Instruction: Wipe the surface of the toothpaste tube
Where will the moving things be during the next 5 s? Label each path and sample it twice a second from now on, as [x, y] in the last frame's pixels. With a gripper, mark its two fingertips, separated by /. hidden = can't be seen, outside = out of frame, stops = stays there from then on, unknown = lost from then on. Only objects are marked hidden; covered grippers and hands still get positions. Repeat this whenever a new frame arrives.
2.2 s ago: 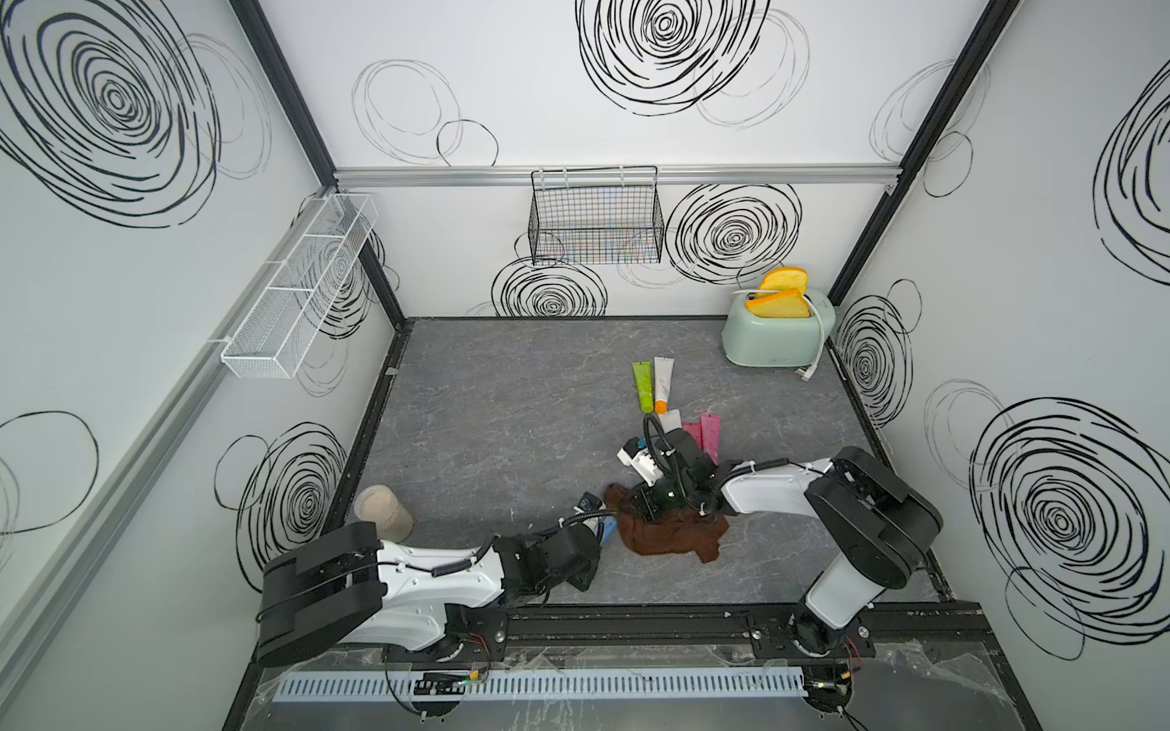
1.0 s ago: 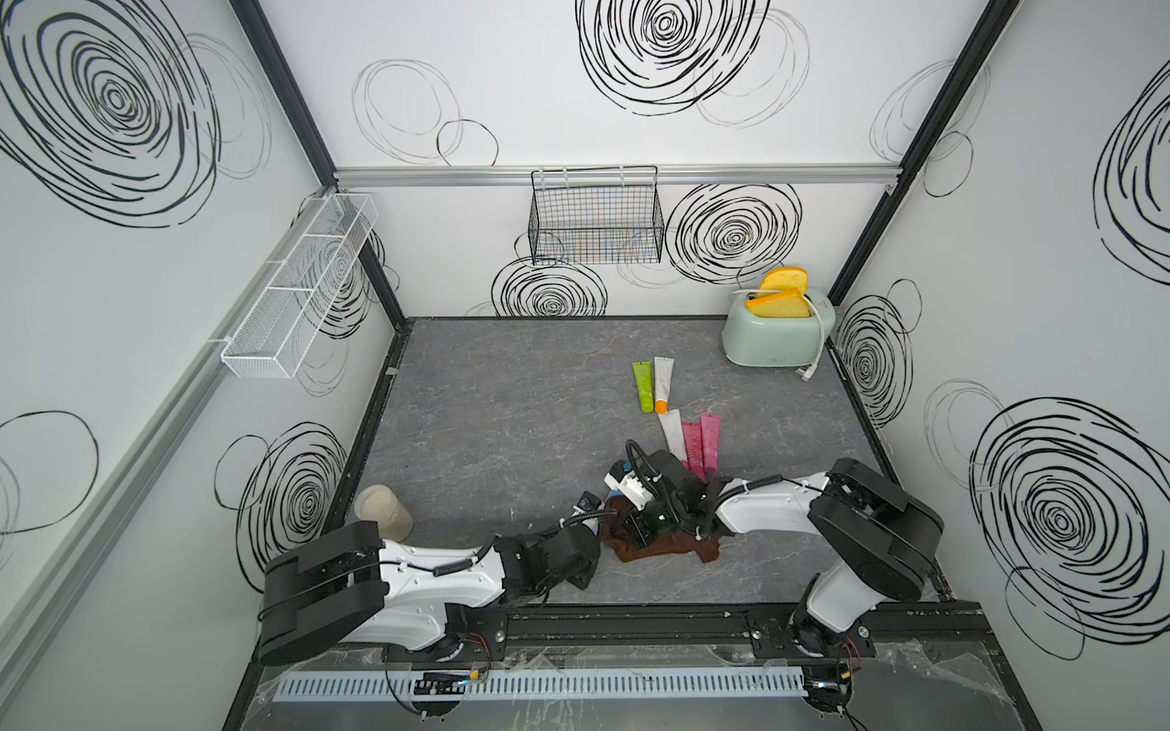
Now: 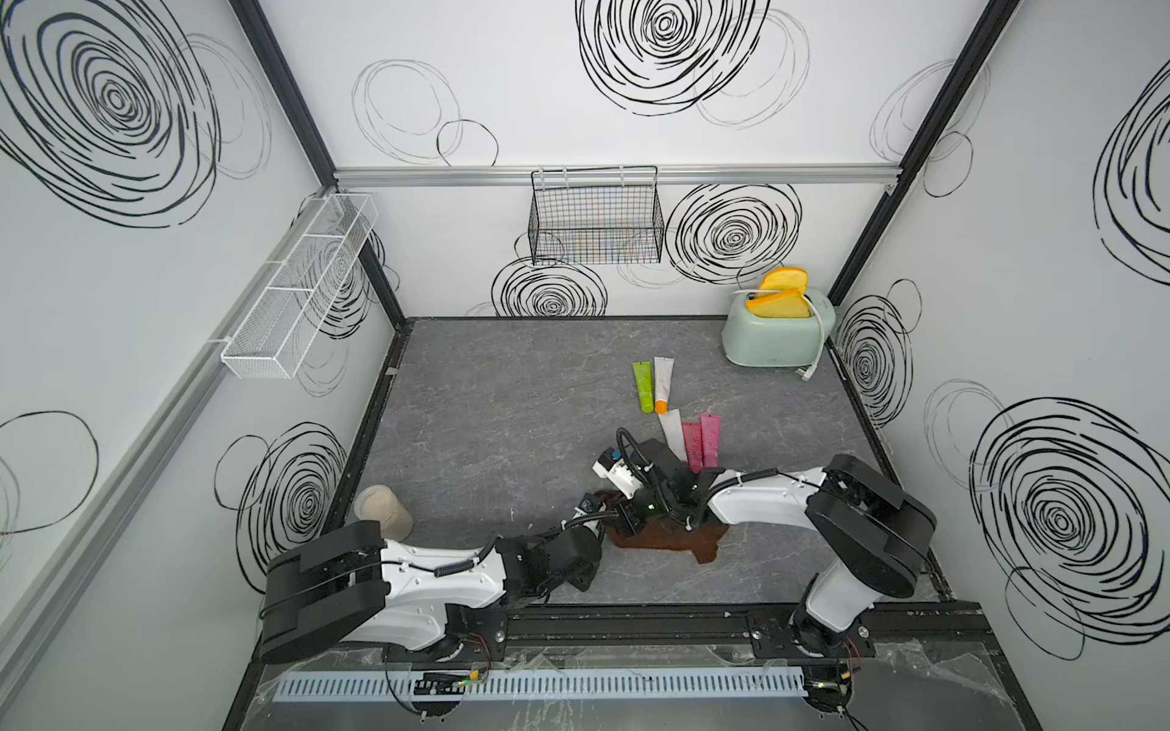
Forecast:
robot's left gripper: [586, 541]/[598, 549] [587, 541]/[598, 549] [586, 542]/[598, 549] [587, 542]/[598, 550] [586, 542]/[598, 550] [586, 542]/[598, 550] [586, 541]/[598, 548] [574, 526]/[592, 534] [577, 479]/[592, 482] [583, 486]/[602, 492] [587, 504]/[597, 507]
robot's right gripper: [601, 520]/[602, 519] [625, 498]/[626, 497] [603, 522]/[604, 521] [618, 507]/[619, 506] [611, 511]/[612, 510] [608, 514]/[610, 513] [625, 498]/[627, 498] [640, 498]/[641, 497] stops

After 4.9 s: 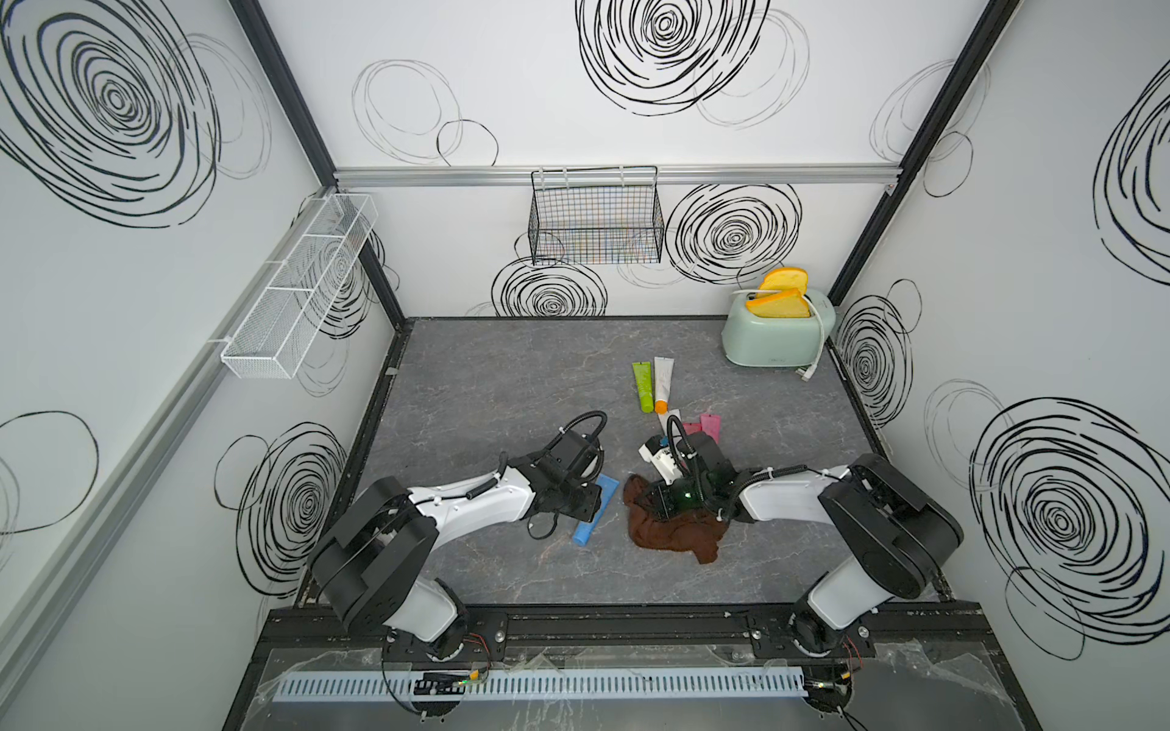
blue toothpaste tube: [594, 510] [593, 504] [591, 499] hidden [569, 446] [577, 452] [571, 460] [580, 464] [580, 464] [593, 478] [598, 497]
robot's left gripper: [584, 501]/[600, 507] [581, 501]/[598, 507] [594, 501]/[597, 502] [565, 465]/[567, 465] [560, 448]/[561, 449] [572, 455]/[579, 460] [547, 449]/[583, 462] [543, 481]/[575, 489] [559, 490]/[578, 497] [573, 499]/[584, 505] [581, 515]/[592, 522]
robot's right gripper: [636, 503]/[637, 503] [635, 504]/[636, 503] [635, 504]/[636, 503] [635, 504]/[637, 503] [636, 504]/[637, 503] [636, 504]/[637, 503] [636, 504]/[637, 504] [636, 504]/[637, 503] [636, 502]/[638, 502] [637, 478]/[638, 477] [617, 473]/[618, 472]

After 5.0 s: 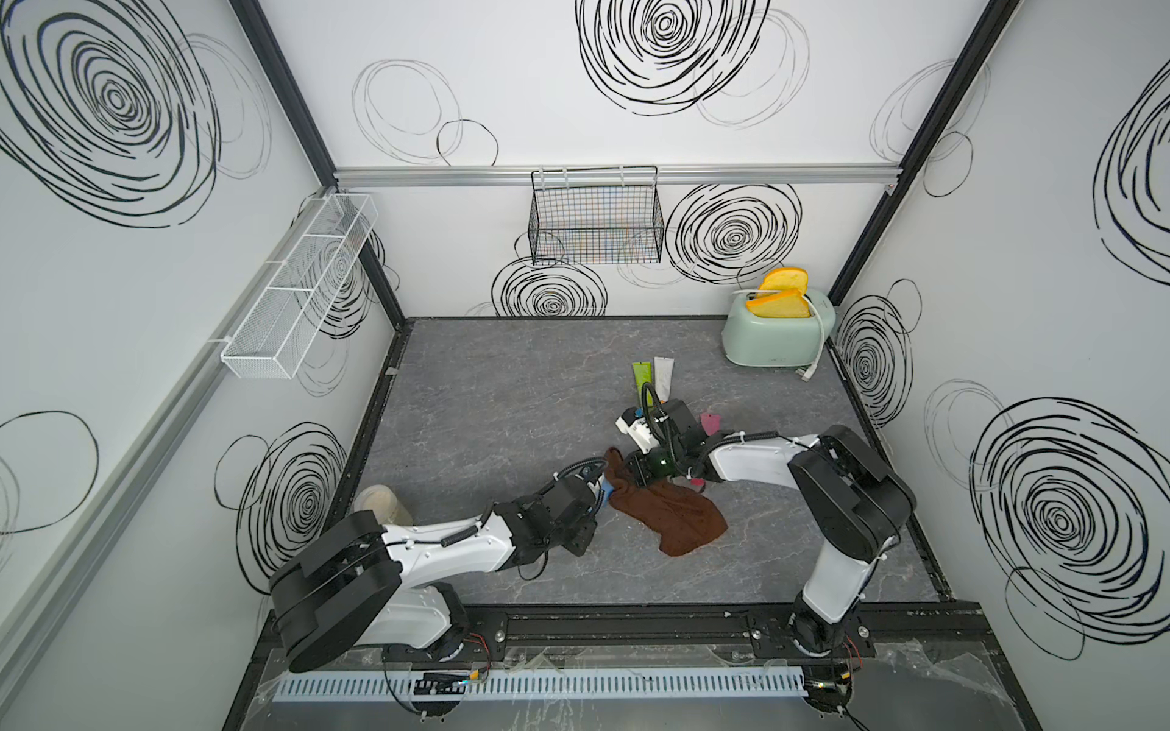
robot's right gripper: [617, 473]/[618, 472] [606, 486]/[607, 485] [612, 477]/[614, 477] [591, 501]/[592, 500] [612, 470]/[614, 469] [599, 494]/[600, 493] [609, 483]/[610, 482] [611, 482]/[612, 481] [600, 502]/[601, 501] [605, 496]/[607, 496] [611, 502]/[612, 501]

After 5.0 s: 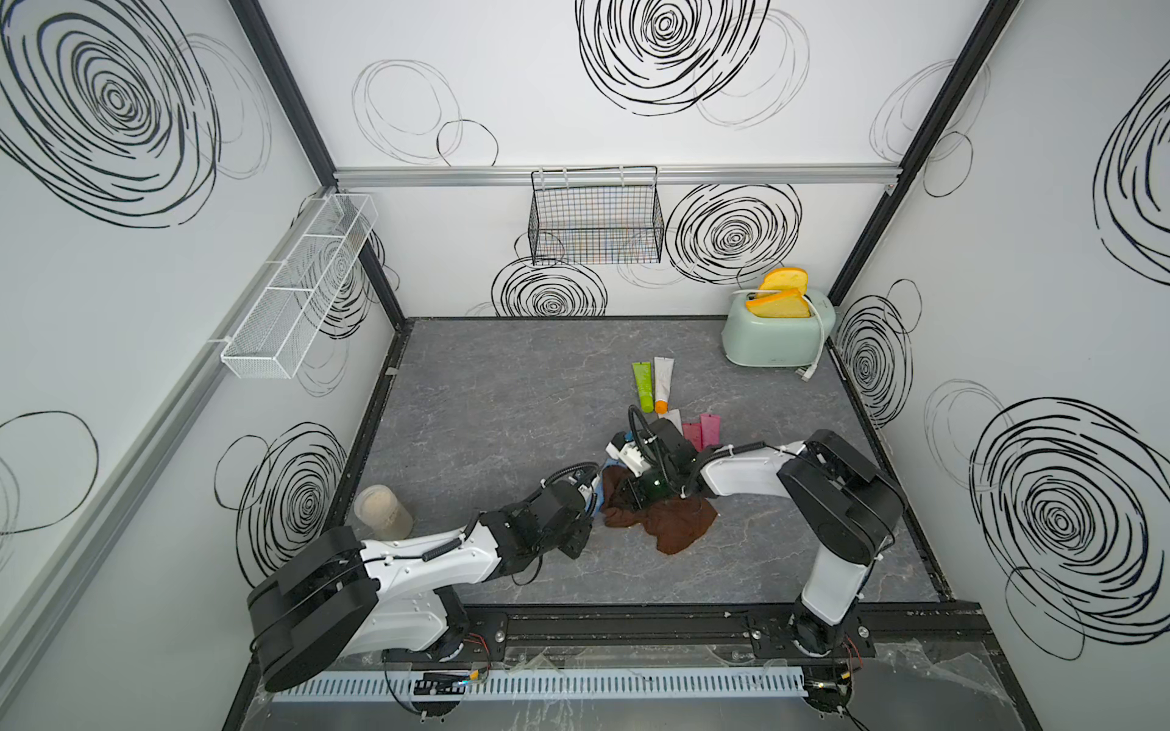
robot's right gripper: [611, 502]/[612, 501] [614, 480]/[615, 480] [610, 470]/[611, 469] [610, 485]/[612, 484] [614, 478]/[615, 477] [595, 505]/[597, 504] [623, 477]/[624, 476] [605, 511]/[606, 510] [631, 475]/[632, 475] [596, 511]/[597, 510] [617, 482]/[618, 482]

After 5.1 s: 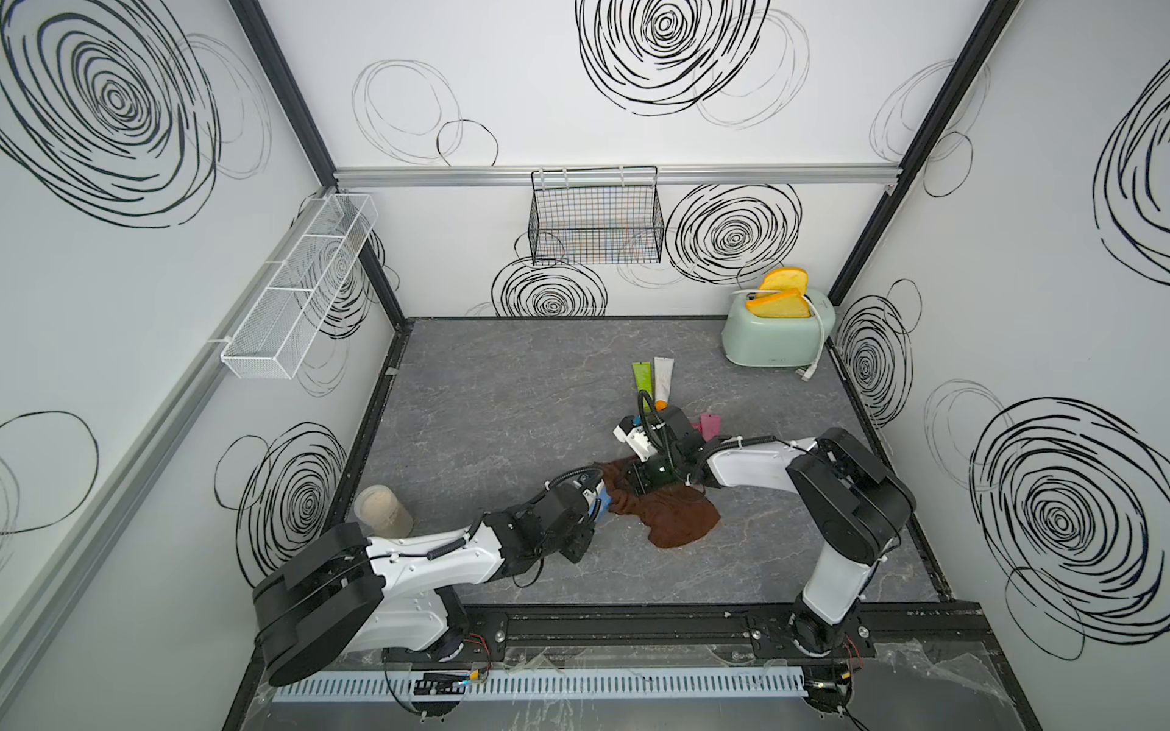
blue toothpaste tube: [600, 501] hidden hidden hidden [601, 501] [600, 501] [595, 477] [591, 449] [606, 416] [622, 398] hidden
robot's left gripper: [583, 519]/[594, 527] [579, 525]/[589, 533] [583, 520]/[593, 527] [580, 525]/[590, 533] [584, 520]/[595, 528] [582, 521]/[593, 528] [576, 492]/[587, 498] [564, 468]/[576, 471] [589, 429]/[601, 431] [613, 418]/[624, 420] [626, 411]/[636, 412]
robot's right gripper: [615, 485]/[616, 484] [592, 513]/[594, 513] [617, 479]/[619, 479] [594, 513]/[595, 512] [624, 472]/[625, 472] [616, 511]/[618, 511] [662, 522]/[665, 521] [665, 506]/[694, 500] [676, 455]/[707, 454] stops

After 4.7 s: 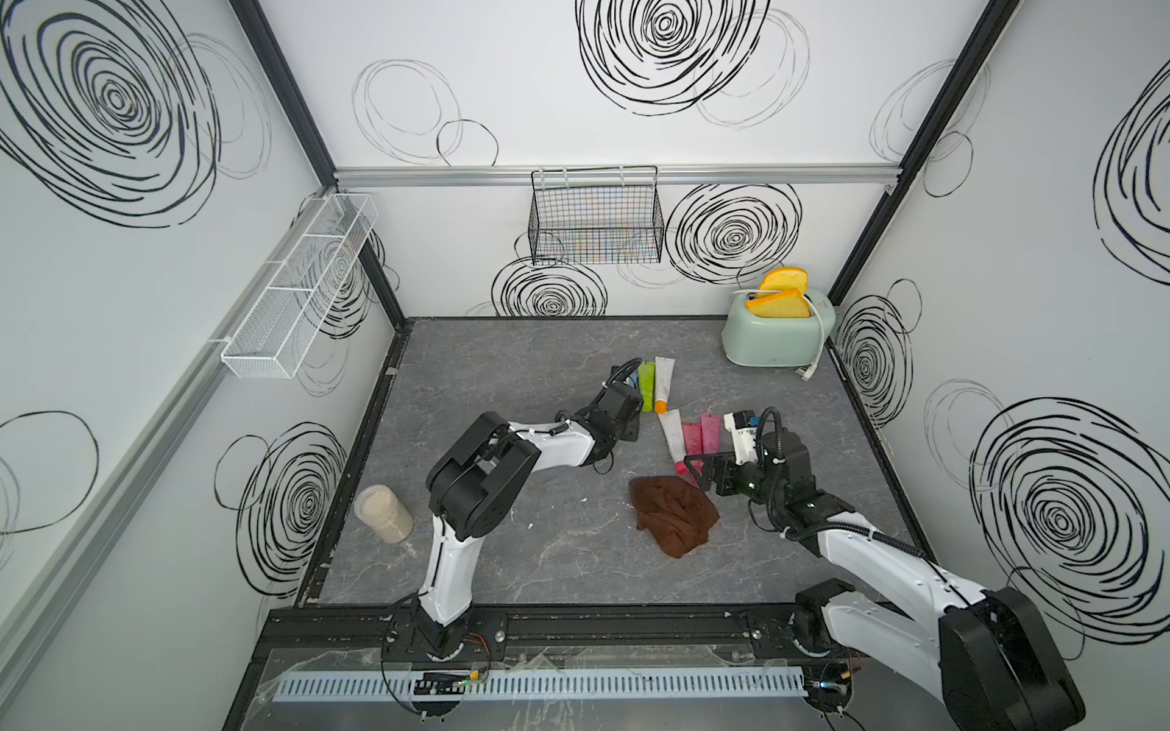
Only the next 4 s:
robot's left gripper: [619, 412]/[630, 413] [627, 411]/[645, 413] [635, 407]/[662, 413] [542, 376]/[585, 379] [428, 429]/[475, 417] [430, 429]/[476, 419] [459, 418]/[504, 418] stops
robot's right gripper: [685, 459]/[714, 456] [684, 458]/[712, 455] [683, 459]/[711, 456] [716, 421]/[756, 426] [765, 411]/[814, 419] [780, 423]/[828, 435] [774, 417]/[822, 425] [761, 412]/[809, 417] [763, 413]/[810, 418]

